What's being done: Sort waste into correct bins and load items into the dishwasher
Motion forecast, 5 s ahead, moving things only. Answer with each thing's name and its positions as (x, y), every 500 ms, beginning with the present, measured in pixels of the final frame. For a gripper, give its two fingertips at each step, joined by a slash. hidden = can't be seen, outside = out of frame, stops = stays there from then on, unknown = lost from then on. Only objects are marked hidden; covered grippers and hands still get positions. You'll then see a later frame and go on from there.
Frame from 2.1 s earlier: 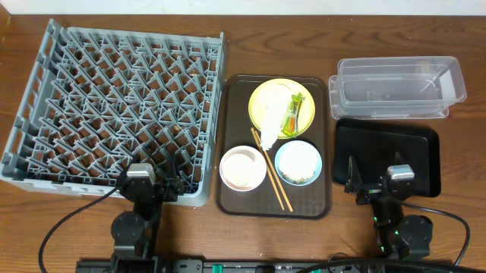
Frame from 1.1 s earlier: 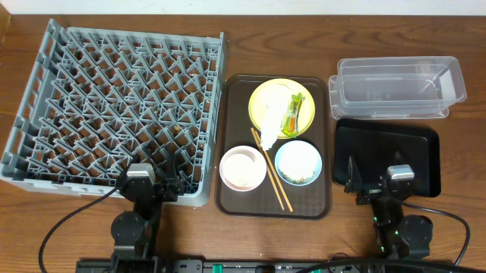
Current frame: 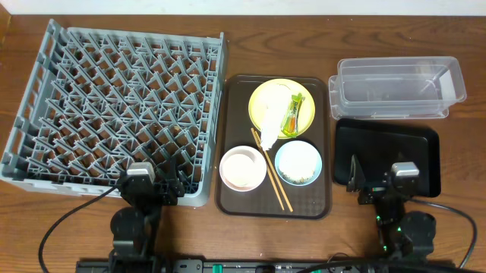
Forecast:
green snack wrapper: (292, 115) (292, 115) (292, 115) (292, 115) (293, 113) (303, 94) hidden (382, 102) (382, 102) hidden (380, 105)
white crumpled napkin: (273, 117) (273, 117) (273, 117) (274, 117) (275, 118) (275, 118) (275, 118) (275, 118) (312, 92) (368, 73) (386, 86)
robot's right gripper: (355, 156)/(397, 155) (350, 117)/(390, 117) (329, 98)/(363, 94) (292, 110)/(316, 108) (290, 126)/(295, 127) (342, 77)/(342, 77) (366, 49)/(385, 65) (267, 104)/(289, 106) (281, 110)/(281, 110) (393, 67)/(397, 73) (351, 85)/(371, 93)

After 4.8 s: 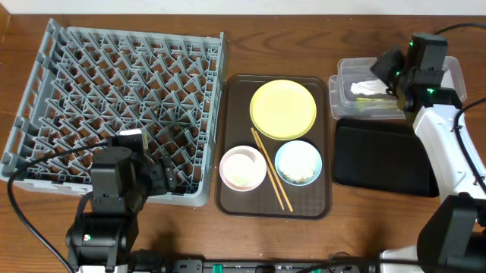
light blue bowl: (298, 163) (298, 163) (299, 163) (301, 163) (305, 162) (313, 156) (344, 139) (364, 136) (385, 134) (396, 137) (385, 143)
rice food scraps: (298, 166) (298, 166) (298, 166) (301, 166) (305, 165) (314, 159) (344, 143) (360, 149) (375, 155) (386, 159) (386, 159)
robot's right gripper: (379, 59)/(393, 73) (293, 135)/(315, 132) (271, 162)/(282, 160) (277, 163)/(283, 163) (283, 167)/(287, 167) (278, 156)/(278, 156) (330, 130)/(330, 130) (357, 134)/(357, 134) (404, 122)/(404, 122) (401, 130)/(401, 130) (398, 131)/(398, 131)

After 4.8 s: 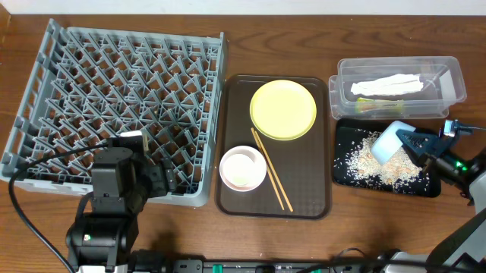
light blue bowl: (392, 143) (372, 145) (351, 126) (307, 105) (269, 108) (270, 111) (271, 114) stops
white cup: (241, 169) (241, 169) (241, 169) (241, 169) (241, 170) (241, 173) (241, 175) (260, 130) (267, 96) (252, 101) (247, 111)
robot's left gripper: (133, 162)/(169, 160) (133, 162)/(169, 160) (133, 162)/(169, 160) (133, 162)/(169, 160) (133, 162)/(169, 160) (133, 162)/(169, 160) (133, 162)/(169, 160) (143, 156)/(178, 155) (192, 107)/(217, 115) (223, 94)/(233, 111) (240, 105)/(245, 126)
robot's right gripper: (399, 132)/(399, 132) (387, 136)/(387, 136) (354, 117)/(354, 117) (288, 106)/(288, 106) (253, 131)/(256, 129) (251, 130)/(260, 122) (245, 171)/(251, 167) (258, 138)/(258, 138) (277, 89)/(277, 89) (261, 98)/(261, 98) (252, 106)/(252, 106)

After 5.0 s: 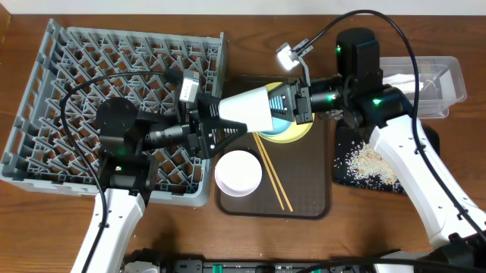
white cup: (247, 111) (248, 112) (250, 113) (224, 104) (185, 123) (143, 149) (145, 152) stops
robot's left gripper: (240, 105)/(245, 126) (240, 102)/(245, 124) (244, 104)/(248, 122) (217, 98)/(225, 110) (151, 125)/(171, 119) (124, 159)/(147, 146) (121, 160)/(148, 146) (141, 131)/(176, 120) (241, 151)/(273, 165) (256, 177)/(266, 182) (264, 169)/(265, 170)
robot's right gripper: (252, 106)/(252, 106) (252, 107)/(252, 107) (252, 108)/(252, 108) (271, 101)/(275, 100) (302, 110)/(315, 110) (323, 101)/(338, 100) (320, 104)/(343, 102) (332, 99)/(364, 100) (337, 100)/(369, 103) stops

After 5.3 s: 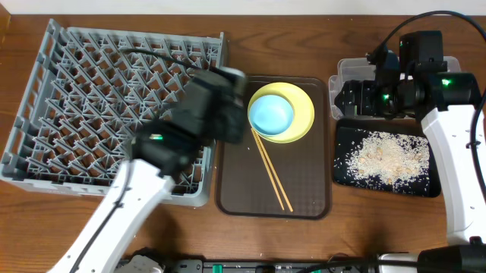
light blue bowl: (271, 114) (271, 114) (271, 114) (271, 114) (271, 114) (271, 114) (271, 113) (270, 112) (255, 97) (219, 62) (197, 52)
pale pink bowl: hidden (169, 80) (157, 93) (148, 101) stops
robot's left gripper: (238, 111)/(239, 112) (178, 77)/(179, 77) (159, 79)/(159, 78) (118, 95)/(127, 81) (139, 89)/(163, 80) (234, 84)/(265, 90) (280, 106)/(305, 116) (290, 122)/(292, 123) (292, 106)/(293, 107) (238, 51)/(239, 51) (193, 42)/(194, 41)
robot's right gripper: (337, 101)/(369, 104) (337, 102)/(369, 105) (337, 103)/(369, 106) (337, 103)/(369, 107) (345, 103)/(381, 108) (379, 102)/(418, 119) (387, 103)/(425, 123) stops

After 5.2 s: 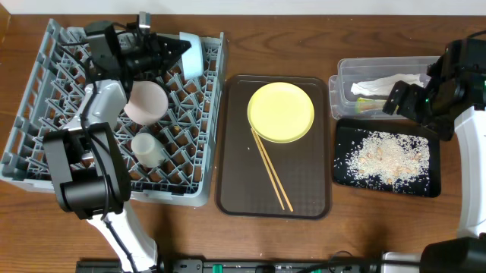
light blue bowl: (191, 55) (177, 64) (173, 64) hidden (173, 64) stops
wooden chopstick: (268, 169) (268, 169) (268, 169) (268, 169) (268, 169) (268, 169) (266, 170) (258, 169) (247, 154) (219, 117) (200, 111)
wooden chopstick: (274, 171) (274, 171) (274, 171) (274, 171) (274, 171) (274, 171) (276, 171) (283, 168) stops
robot's left gripper: (188, 43)/(188, 43) (145, 51)/(148, 37) (140, 56)/(151, 37) (212, 119)/(246, 117) (242, 164)/(275, 163) (241, 171)/(273, 166) (240, 174)/(272, 169) (249, 175)/(260, 173) (247, 157)/(249, 156) (200, 104)/(202, 104) (219, 121)/(235, 120)

